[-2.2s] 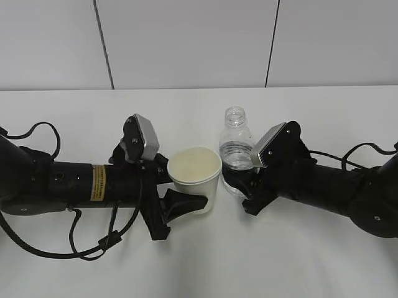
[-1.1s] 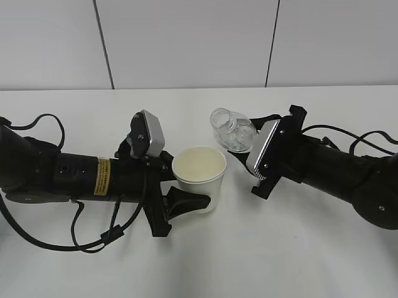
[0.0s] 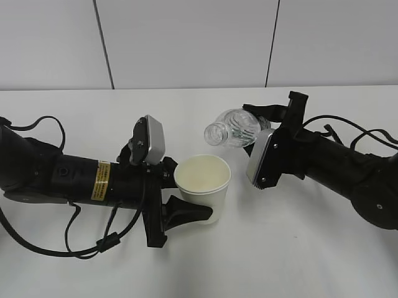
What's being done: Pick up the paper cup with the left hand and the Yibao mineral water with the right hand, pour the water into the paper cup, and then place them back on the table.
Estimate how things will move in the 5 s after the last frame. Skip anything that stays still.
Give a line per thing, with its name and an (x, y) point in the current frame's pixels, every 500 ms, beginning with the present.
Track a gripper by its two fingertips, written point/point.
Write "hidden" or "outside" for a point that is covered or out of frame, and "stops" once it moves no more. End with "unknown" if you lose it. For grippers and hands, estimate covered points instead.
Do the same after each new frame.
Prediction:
white paper cup: (202, 188) (202, 189) (203, 193) (203, 195) (202, 196) (202, 196) stops
robot's left gripper: (204, 190)/(208, 213) (204, 190)/(208, 213) (204, 193)/(208, 217) (204, 195)/(208, 219) (204, 196)/(207, 220) (203, 196)/(206, 220) stops
robot's right gripper: (241, 133)/(249, 108) (242, 131)/(248, 107) (242, 131)/(245, 107) (242, 129)/(244, 106) (243, 129)/(244, 106) (242, 126)/(243, 104) (243, 126)/(243, 104) (243, 126)/(243, 104) (243, 126)/(243, 103) (243, 125)/(242, 103) (242, 119)/(241, 98)

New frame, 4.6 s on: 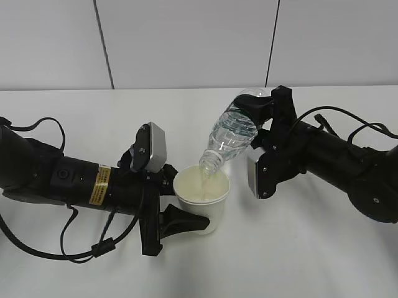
white paper cup: (201, 199) (201, 199) (201, 199) (201, 199) (201, 199) (201, 199) (201, 198) (200, 191) (200, 188) (183, 171) (167, 159)
clear water bottle with green label: (236, 129) (235, 127) (235, 126) (235, 126) (235, 126) (235, 126) (236, 122) (241, 113) (246, 120) (250, 128) (250, 137)
robot's left gripper: (202, 199)/(205, 223) (201, 199)/(204, 223) (201, 199)/(204, 223) (201, 199)/(204, 223) (201, 200)/(204, 223) (201, 200)/(204, 223) (201, 199)/(204, 223) (200, 191)/(206, 213) (200, 190)/(206, 212) (188, 177)/(194, 197) (164, 159)/(172, 178)
robot's right gripper: (243, 123)/(242, 101) (242, 119)/(241, 98) (242, 119)/(241, 98) (242, 119)/(241, 98) (242, 119)/(241, 98) (242, 119)/(241, 98) (241, 120)/(243, 97) (237, 123)/(248, 99) (236, 138)/(254, 121) (235, 148)/(253, 134) (236, 153)/(253, 141)

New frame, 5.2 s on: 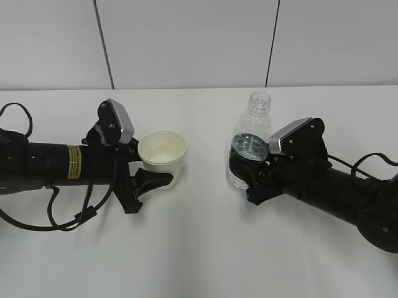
clear water bottle with green label: (250, 142) (250, 152) stops
robot's left gripper: (162, 159)/(170, 178) (161, 163)/(171, 180) (161, 165)/(171, 181) (161, 160)/(174, 181) (158, 163)/(172, 185) (150, 159)/(163, 181) (140, 171)/(153, 193) (127, 179)/(139, 198) (119, 151)/(134, 169) (122, 152)/(138, 167) (122, 152)/(138, 167)
robot's right gripper: (236, 160)/(253, 149) (236, 172)/(253, 159) (237, 171)/(254, 159) (234, 173)/(257, 156) (234, 176)/(258, 159) (242, 185)/(266, 169) (254, 205)/(278, 190) (259, 206)/(284, 190) (269, 190)/(296, 173) (309, 183)/(340, 167) (353, 208)/(387, 190)

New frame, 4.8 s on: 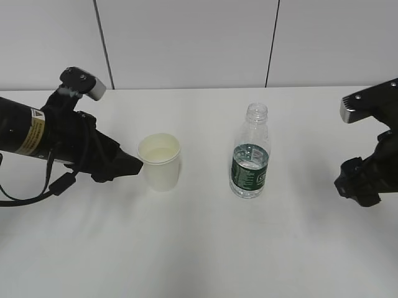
robot's left gripper: (122, 152)/(138, 167) (122, 152)/(138, 167) (122, 152)/(138, 167) (120, 151)/(136, 166) (119, 151)/(136, 165) (118, 150)/(135, 165) (116, 149)/(133, 164) (116, 149)/(133, 163) (116, 149)/(133, 163) (119, 136)/(139, 143) (85, 122)/(111, 128)
robot's right gripper: (341, 184)/(375, 168) (355, 214)/(386, 191) outside outside outside outside outside outside stops

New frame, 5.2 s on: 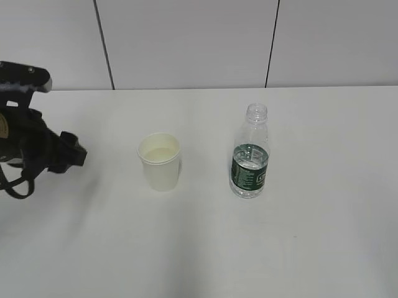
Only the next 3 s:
robot's left gripper: (52, 146)/(81, 154) (2, 178)/(32, 192) outside outside outside stops

